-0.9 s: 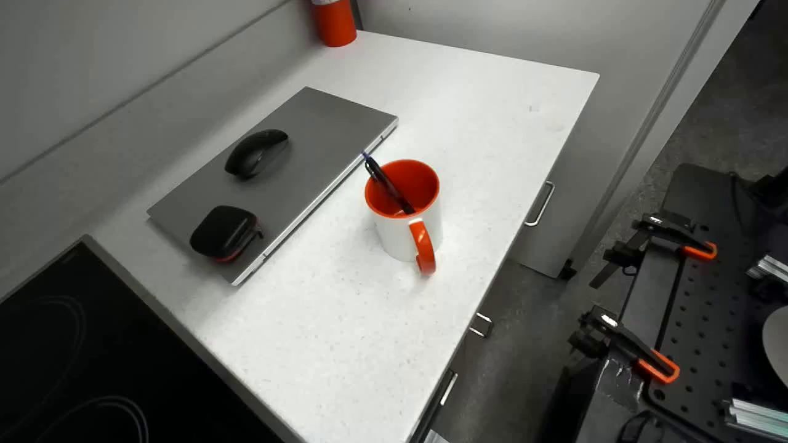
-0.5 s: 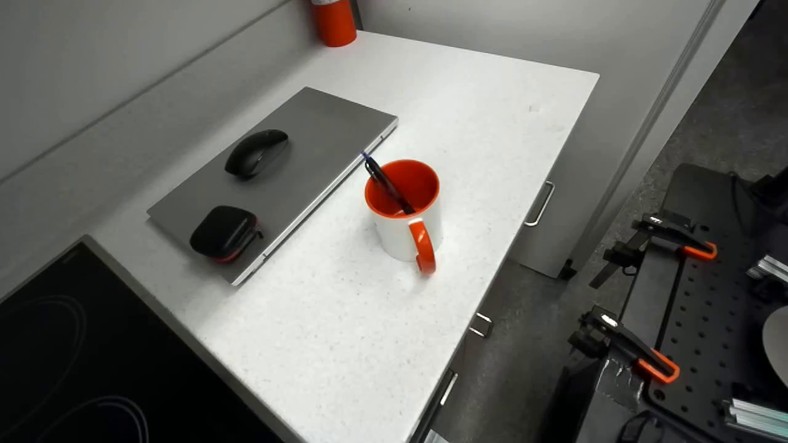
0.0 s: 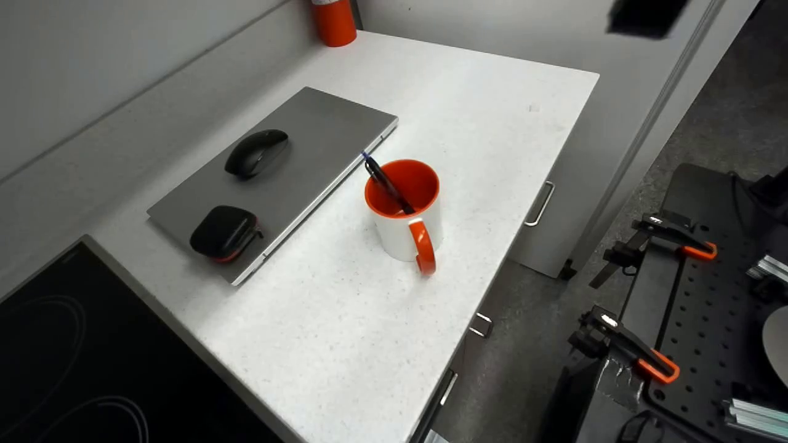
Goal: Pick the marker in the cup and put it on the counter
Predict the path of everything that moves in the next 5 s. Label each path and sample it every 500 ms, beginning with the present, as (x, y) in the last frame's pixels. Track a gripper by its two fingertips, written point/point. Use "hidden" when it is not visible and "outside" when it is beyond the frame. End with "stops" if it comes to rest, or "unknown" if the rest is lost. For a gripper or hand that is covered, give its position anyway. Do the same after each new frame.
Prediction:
black pen: (390, 188) (390, 188) (390, 188) (390, 188) (390, 188) (390, 188) (390, 188) (392, 165) (395, 138) (398, 111) (418, 121)
black robot gripper: (635, 33)/(677, 0) (528, 67)/(574, 21) (430, 101)/(479, 44) (393, 132)/(440, 78) (368, 162)/(413, 110) (358, 181)/(398, 131) (356, 187)/(389, 147) (358, 151)/(383, 121) (361, 108)/(378, 89) (364, 64)/(373, 56) (386, 81)/(394, 74)

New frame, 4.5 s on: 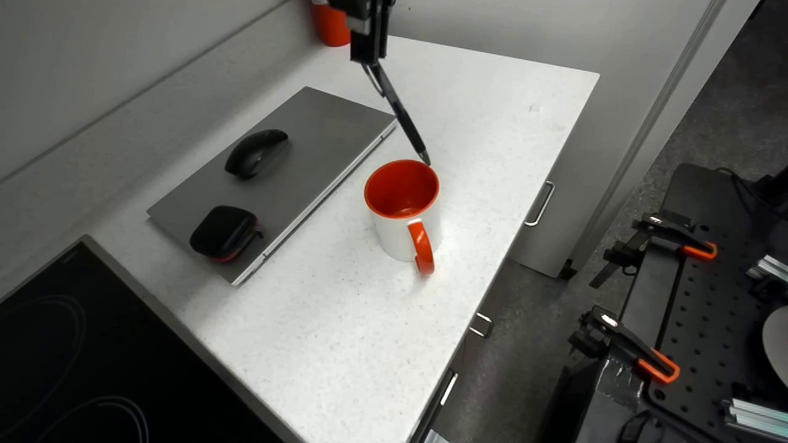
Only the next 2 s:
black pen: (398, 110) (420, 122) (442, 135) (464, 146) (473, 145)
black robot gripper: (364, 62)/(373, 54) (388, 82)/(396, 76) (411, 103)/(418, 97) (433, 122)/(440, 116) (424, 129)/(448, 108)

